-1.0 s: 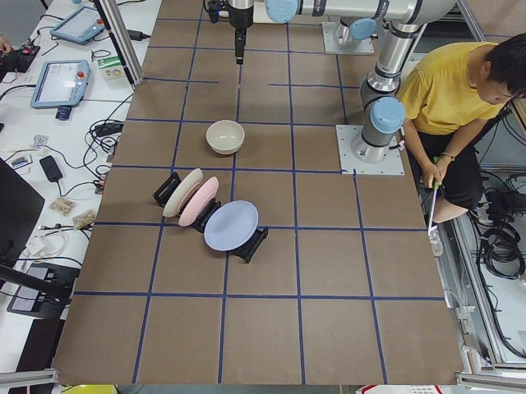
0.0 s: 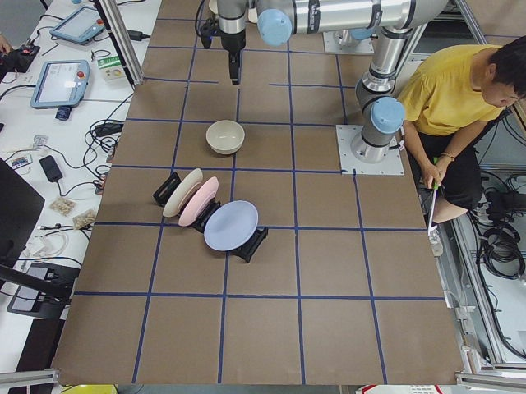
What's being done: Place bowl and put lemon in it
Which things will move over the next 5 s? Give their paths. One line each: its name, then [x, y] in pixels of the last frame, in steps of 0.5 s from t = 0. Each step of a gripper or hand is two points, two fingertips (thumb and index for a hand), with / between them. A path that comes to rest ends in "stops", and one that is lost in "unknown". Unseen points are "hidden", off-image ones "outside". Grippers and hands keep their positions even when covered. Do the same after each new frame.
cream bowl: [225, 137] [225, 137] [225, 137] [225, 136] [226, 133] [227, 130] [228, 107] [230, 77] [233, 76] stops
robot gripper: [235, 85]/[236, 80] [228, 116]/[229, 110] [221, 148]/[221, 140] [217, 161]/[218, 153] [218, 155]/[220, 149] [219, 149]/[221, 145] [223, 123]/[225, 119] [229, 91]/[230, 87] [233, 88]/[233, 84] [232, 87]/[233, 83] [227, 86]/[228, 80]

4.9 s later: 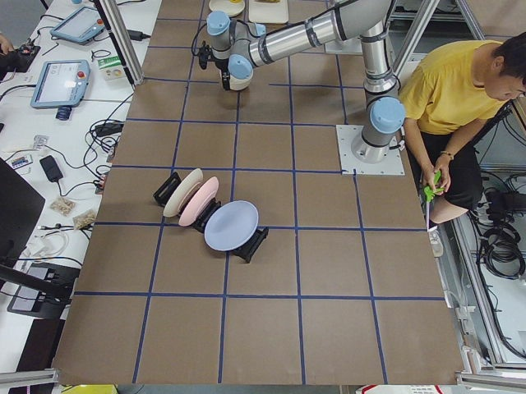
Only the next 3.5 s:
yellow lemon: [234, 1] hidden hidden hidden [238, 68] [237, 75] stops
robot gripper: [226, 89]/[228, 84] [228, 78]/[229, 72] [232, 75]/[232, 69] [236, 74]/[236, 66] [237, 75]/[237, 67] [236, 77]/[237, 71] [235, 75]/[236, 68] [234, 72]/[235, 66]
hand on the left: [434, 183]/[432, 192] [436, 194]/[434, 202] [436, 195]/[434, 204] [436, 195]/[434, 204] [434, 193]/[432, 201] [431, 188]/[429, 195] [433, 186]/[431, 193] [435, 184]/[433, 192]
hand on the right: [436, 175]/[437, 191] [439, 176]/[442, 191] [439, 175]/[441, 189] [437, 174]/[439, 186] [450, 172]/[452, 182] [474, 168]/[478, 176] [472, 158]/[475, 164] [470, 148]/[472, 153]

